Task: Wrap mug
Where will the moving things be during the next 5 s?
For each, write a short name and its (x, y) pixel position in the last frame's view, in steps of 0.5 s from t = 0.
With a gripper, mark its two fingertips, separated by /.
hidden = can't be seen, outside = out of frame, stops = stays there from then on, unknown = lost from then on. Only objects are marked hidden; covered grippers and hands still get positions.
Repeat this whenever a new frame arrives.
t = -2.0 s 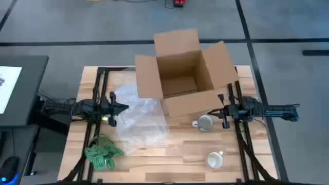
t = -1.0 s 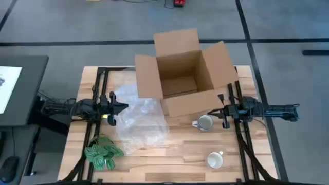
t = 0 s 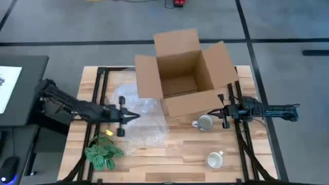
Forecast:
white mug with blue rim: (204, 123) (204, 123) (204, 123) (204, 123) (204, 123) (204, 123) (204, 123) (204, 124) (205, 124) (208, 133) (208, 144)
open cardboard box: (185, 76) (186, 72) (187, 69) stops
left gripper: (140, 115)/(140, 117) (156, 110)/(156, 112) (172, 110)/(173, 112) (186, 125)/(187, 127) (188, 124)/(189, 130) (190, 121)/(191, 128) (192, 121)/(193, 127) (194, 122)/(195, 127) (197, 123)/(197, 126) (201, 132)/(201, 135) (200, 141)/(200, 145)

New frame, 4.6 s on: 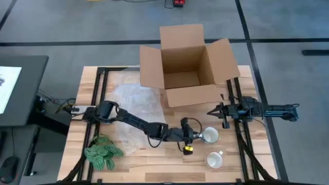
white mug with blue rim: (209, 135) (208, 144) (204, 144) (202, 143) stops
left gripper: (202, 134)/(202, 137) (200, 141)/(200, 145) (197, 141)/(197, 145) (189, 140)/(190, 145) (173, 141)/(175, 147) (157, 142)/(160, 148) (153, 143)/(158, 150) (152, 141)/(157, 148) (153, 144)/(157, 149) (155, 143)/(157, 146) (157, 143)/(159, 145)

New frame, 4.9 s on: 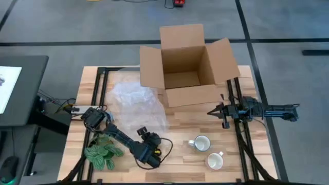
bubble wrap sheet: (139, 113) (142, 116) (145, 118) (148, 121) (151, 126) (153, 128) (154, 129) (154, 129) (154, 129) (154, 129) (147, 124)
left gripper: (156, 142)/(158, 144) (160, 147)/(161, 149) (163, 153)/(165, 155) (168, 156)/(169, 158) (174, 158)/(175, 161) (176, 157)/(177, 162) (159, 138)/(164, 146) (148, 118)/(154, 125) (142, 108)/(148, 115) (154, 119)/(156, 121) (135, 103)/(137, 105)

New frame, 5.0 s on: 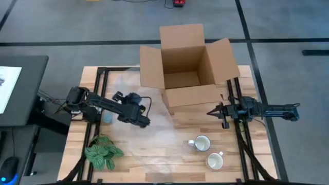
left gripper: (135, 103)/(137, 105) (144, 104)/(147, 106) (152, 118)/(154, 121) (165, 109)/(167, 112) (169, 135)/(169, 137) (159, 143)/(159, 145) (160, 139)/(160, 141) (161, 139)/(161, 141) (160, 141)/(160, 142) (159, 142)/(159, 144) (158, 143)/(158, 145)
right gripper: (207, 113)/(207, 114) (207, 113)/(207, 114) (207, 113)/(207, 114) (207, 113)/(207, 114) (207, 113)/(207, 114) (207, 113)/(207, 114) (211, 119)/(211, 120) (214, 129)/(218, 133) (202, 136)/(206, 141) (199, 140)/(202, 143) (196, 143)/(199, 146)

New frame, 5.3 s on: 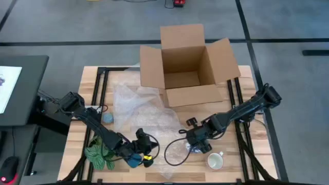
white mug with blue rim: (195, 145) (171, 150) (160, 135) (158, 135) (157, 136) (157, 136) (160, 136) (162, 137) (162, 136) (157, 134) (156, 133)
left gripper: (158, 143)/(158, 145) (149, 155)/(149, 157) (140, 154)/(141, 156) (141, 152)/(141, 154) (141, 150)/(142, 153) (144, 142)/(144, 144) (140, 122)/(141, 125) (128, 112)/(132, 118) (135, 119)/(139, 127) (132, 119)/(136, 124) (133, 120)/(138, 124)
right gripper: (194, 145)/(196, 147) (170, 147)/(172, 149) (160, 131)/(162, 134) (158, 130)/(161, 134) (162, 127)/(166, 132) (179, 131)/(182, 136) (184, 131)/(187, 137) stops

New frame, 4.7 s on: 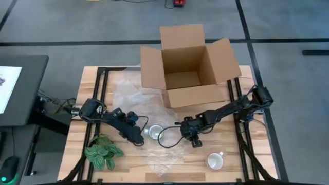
left gripper: (130, 118)/(133, 122) (136, 121)/(141, 126) (139, 121)/(144, 127) (138, 116)/(143, 121) (138, 112)/(142, 116) (133, 112)/(137, 117) (131, 112)/(134, 117) (129, 112)/(132, 116) (131, 113)/(134, 116) (133, 114)/(136, 116) (138, 120)/(140, 119)

